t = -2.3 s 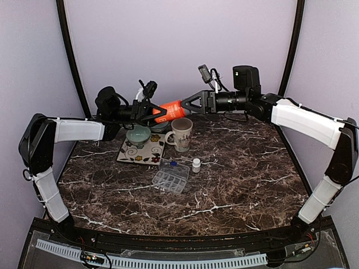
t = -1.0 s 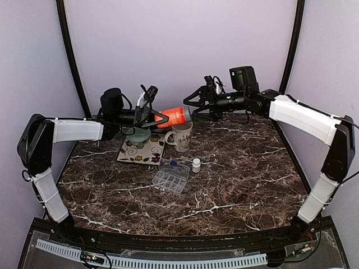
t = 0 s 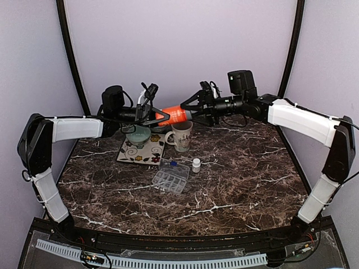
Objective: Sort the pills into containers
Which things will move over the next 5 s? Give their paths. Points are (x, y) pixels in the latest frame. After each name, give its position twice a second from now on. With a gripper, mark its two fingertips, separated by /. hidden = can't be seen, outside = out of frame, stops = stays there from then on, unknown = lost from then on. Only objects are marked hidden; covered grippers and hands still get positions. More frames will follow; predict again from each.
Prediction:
robot's right gripper: (181, 107)/(188, 118) (181, 109)/(185, 114) (181, 109)/(185, 107) (181, 112)/(186, 107) (180, 112)/(187, 107) (180, 113)/(187, 109) (181, 115)/(188, 112) (182, 113)/(189, 114) (182, 108)/(188, 114) (181, 106)/(188, 114) (181, 110)/(186, 116)

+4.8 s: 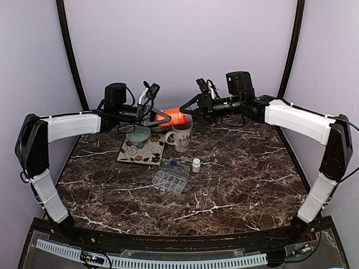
orange pill bottle: (172, 117) (172, 114) (173, 110) (172, 110) (170, 113) (165, 122) (155, 143) (147, 162) (144, 172) (142, 175) (142, 178)
grey bottle cap: (188, 115) (188, 112) (190, 107) (193, 107) (202, 107) (212, 108) (222, 113) (223, 115) (222, 116) stops
robot's left gripper: (171, 121)/(169, 120) (171, 119)/(169, 117) (172, 114)/(169, 110) (172, 116)/(168, 112) (171, 119)/(168, 114) (163, 128)/(160, 125) (153, 148)/(152, 146) (144, 167)/(144, 166) (141, 176)/(142, 175) (140, 179)/(141, 177) (139, 182)/(141, 180)
robot's right gripper: (181, 110)/(186, 116) (182, 109)/(185, 113) (185, 105)/(188, 103) (188, 107)/(193, 102) (193, 110)/(198, 105) (207, 107)/(214, 105) (218, 111)/(225, 112) (217, 113)/(224, 115) stops

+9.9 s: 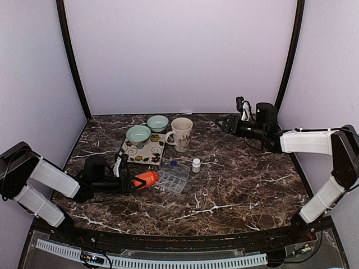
orange pill bottle: (144, 180) (144, 179) (144, 175) (147, 165) (151, 158) (154, 152) (157, 147) (159, 144) (161, 143) stops
grey bottle cap: (220, 123) (220, 123) (220, 123) (218, 125) (209, 126) (198, 128) (189, 132) (182, 135) (181, 137) stops
robot's left gripper: (139, 183)/(145, 183) (140, 183)/(144, 182) (140, 178)/(144, 178) (143, 171)/(145, 171) (149, 161)/(149, 161) (151, 157)/(150, 156) (154, 151)/(153, 150) (158, 149)/(156, 148) (159, 147)/(157, 146) (161, 148)/(159, 146) (162, 147)/(159, 145)
robot's right gripper: (216, 121)/(222, 123) (216, 121)/(222, 124) (216, 121)/(222, 123) (213, 125)/(219, 127) (203, 127)/(209, 128) (188, 128)/(193, 128) (180, 133)/(184, 131) (177, 135)/(180, 133) (175, 136)/(179, 134) (173, 138)/(177, 137) (173, 138)/(176, 136)

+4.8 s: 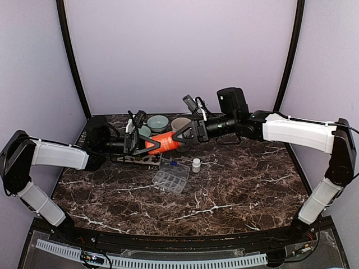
orange pill bottle: (163, 143) (163, 141) (165, 135) (167, 130) (168, 123) (168, 115) (170, 108) (171, 102) (172, 106) (171, 112) (165, 110)
grey bottle cap: (179, 138) (179, 136) (181, 130) (183, 125) (183, 117) (183, 107) (183, 99) (183, 92) (182, 96) (181, 102) (176, 100)
robot's left gripper: (162, 148)/(159, 145) (162, 146)/(159, 143) (164, 142)/(161, 140) (167, 135)/(165, 133) (167, 127)/(166, 127) (167, 120)/(167, 120) (167, 111)/(170, 112) (168, 107)/(173, 109) (167, 109)/(174, 112) (167, 113)/(173, 117) (162, 113)/(168, 115)
robot's right gripper: (173, 138)/(176, 137) (172, 136)/(175, 135) (173, 132)/(176, 132) (176, 125)/(179, 126) (175, 116)/(179, 120) (174, 107)/(177, 112) (174, 96)/(178, 102) (174, 90)/(179, 97) (174, 92)/(179, 99) (165, 107)/(172, 115) (168, 113)/(175, 119)

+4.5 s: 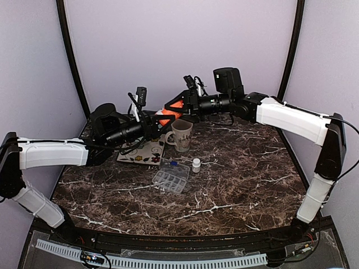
orange pill bottle: (171, 112) (164, 109) (158, 107) (161, 113) (166, 121) stops
grey bottle cap: (181, 103) (176, 100) (170, 97) (175, 105) (182, 114) stops
robot's left gripper: (167, 114)/(173, 117) (161, 111)/(168, 114) (153, 108)/(158, 110) (161, 119)/(160, 119) (166, 126)/(162, 124) (167, 128)/(162, 125) (168, 127)/(163, 124) (168, 127)/(163, 124) (168, 127)/(163, 125) (168, 128)/(163, 125) (168, 125)/(164, 124)
robot's right gripper: (165, 108)/(172, 115) (168, 113)/(176, 120) (178, 117)/(187, 121) (187, 116)/(194, 116) (187, 115)/(193, 114) (187, 112)/(192, 111) (185, 115)/(190, 115) (180, 119)/(186, 119) (180, 116)/(184, 116) (180, 117)/(183, 117) (178, 114)/(183, 116)

